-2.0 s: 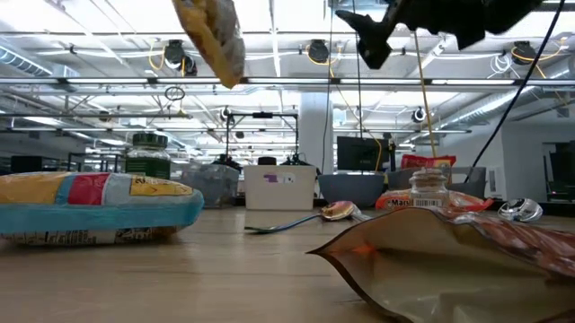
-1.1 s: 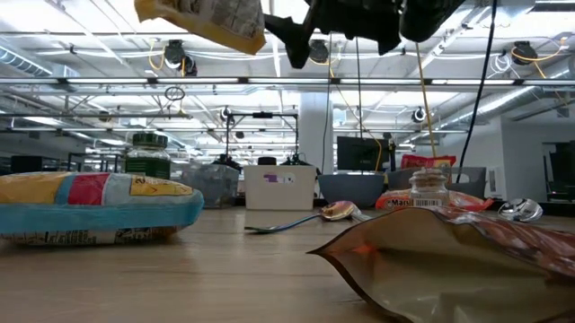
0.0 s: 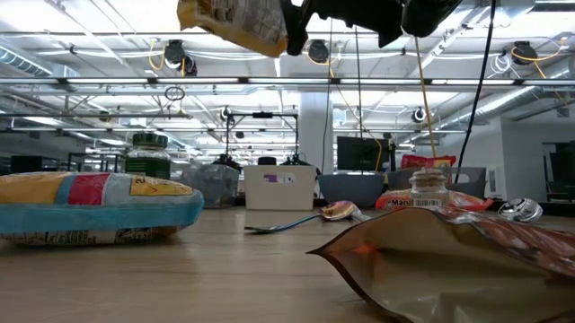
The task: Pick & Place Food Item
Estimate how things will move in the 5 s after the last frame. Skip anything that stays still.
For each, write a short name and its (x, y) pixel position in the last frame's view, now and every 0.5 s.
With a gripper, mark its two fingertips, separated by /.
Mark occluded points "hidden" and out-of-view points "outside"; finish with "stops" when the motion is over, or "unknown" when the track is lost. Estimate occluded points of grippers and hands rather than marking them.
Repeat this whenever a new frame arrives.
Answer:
yellow snack bag: (234, 13) (233, 10) (233, 9) (232, 9) (231, 8) (232, 12) (243, 25) (244, 31) (246, 34) (249, 34) (250, 33)
robot's left gripper: outside outside outside outside outside outside outside outside (236, 2)/outside (215, 21)/outside (204, 21)/outside

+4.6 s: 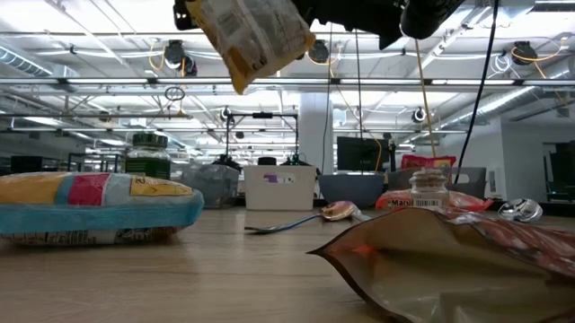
yellow snack bag: (250, 33) (250, 33) (251, 32) (250, 29) (252, 29) (253, 28) (252, 31) (192, 46) (166, 36) (180, 33) (200, 33)
robot's left gripper: (212, 22)/outside (201, 23)/outside (200, 15)/(200, 4) (198, 9)/outside (199, 9)/outside (197, 0)/outside (197, 0)/outside outside outside outside outside
robot's right gripper: outside outside outside outside outside outside outside outside outside/(259, 12) outside/(255, 6) outside/(254, 2)

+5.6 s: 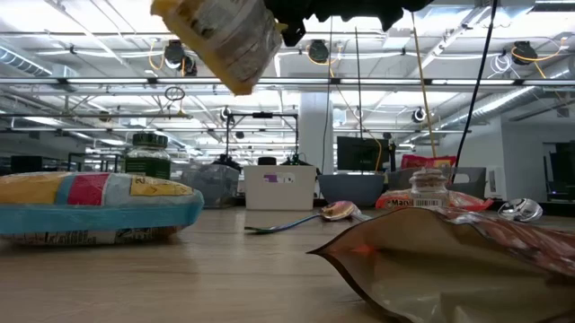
yellow snack bag: (222, 32) (214, 25) (221, 27) (222, 27) (228, 36) (236, 44) (279, 47) (346, 51) (407, 63) (424, 104) (430, 141)
robot's left gripper: outside outside outside outside outside outside (216, 19)/outside outside outside outside outside
robot's right gripper: outside outside/(251, 3) outside/(253, 1) outside outside outside (291, 5)/(291, 5) (356, 19)/(356, 19) (414, 30)/(414, 30) (423, 76)/(423, 76) (429, 115)/(429, 115)

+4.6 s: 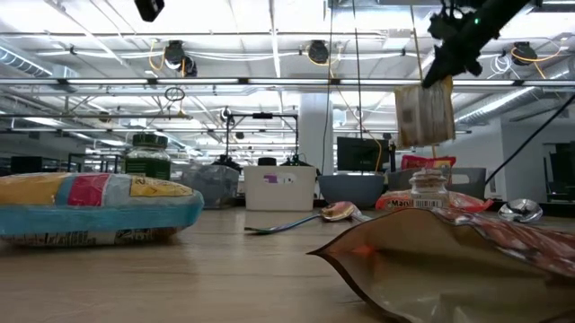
yellow snack bag: (425, 114) (431, 148) (424, 165) (425, 176) (425, 175) (424, 174) (427, 176) (430, 179) (434, 181) stops
robot's left gripper: outside outside outside outside outside outside outside outside outside (234, 7)/outside (200, 21)/outside
robot's right gripper: (423, 85)/(423, 85) (428, 119)/(428, 119) (419, 135)/(419, 135) (430, 154)/(430, 154) (428, 151)/(428, 151) (424, 154)/(424, 154) (419, 154)/(420, 154) (414, 152)/(419, 151) (398, 128)/(405, 128) (356, 86)/(358, 92) (328, 22)/(327, 35)

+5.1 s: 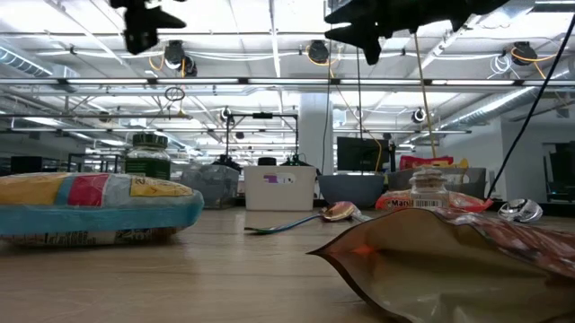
robot's left gripper: (184, 26)/(183, 1) (104, 37)/(100, 12) (95, 88)/(94, 71) (102, 123)/(109, 104) (94, 137)/(102, 119) (72, 154)/(85, 136) (60, 166)/(85, 138) (90, 158)/(109, 136) (113, 150)/(133, 132) (131, 167)/(151, 151) (145, 188)/(169, 174)
robot's right gripper: (325, 20)/(325, 33) (286, 9)/(287, 28) (263, 21)/(265, 41) (267, 25)/(268, 44) (268, 30)/(269, 49) stops

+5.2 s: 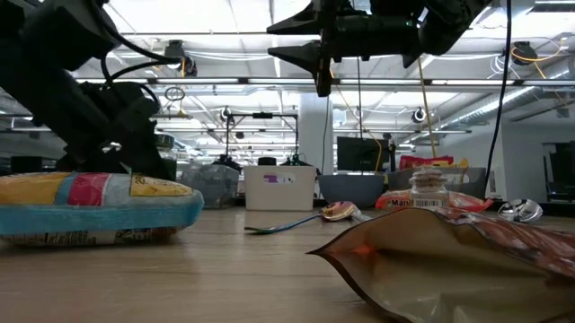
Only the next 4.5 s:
green-lidded jar: (147, 176) (152, 177) (168, 153) (185, 129) (204, 84) (225, 35) (239, 26) (252, 27) (253, 25) (256, 22)
robot's left gripper: (145, 194)/(171, 181) (150, 193)/(178, 181) (160, 191)/(175, 183) (186, 167)/(197, 147) (206, 79)/(207, 50) (230, 49)/(229, 22) (257, 51)/(256, 25) (257, 49)/(257, 20) (259, 47)/(258, 18) (260, 44)/(260, 15)
robot's right gripper: (268, 32)/(270, 50) (269, 34)/(270, 52) (269, 36)/(270, 54) (269, 36)/(270, 54) (265, 16)/(264, 35) (260, 10)/(260, 30) outside/(258, 20) outside/(257, 20) outside/(252, 28) outside/(252, 24)

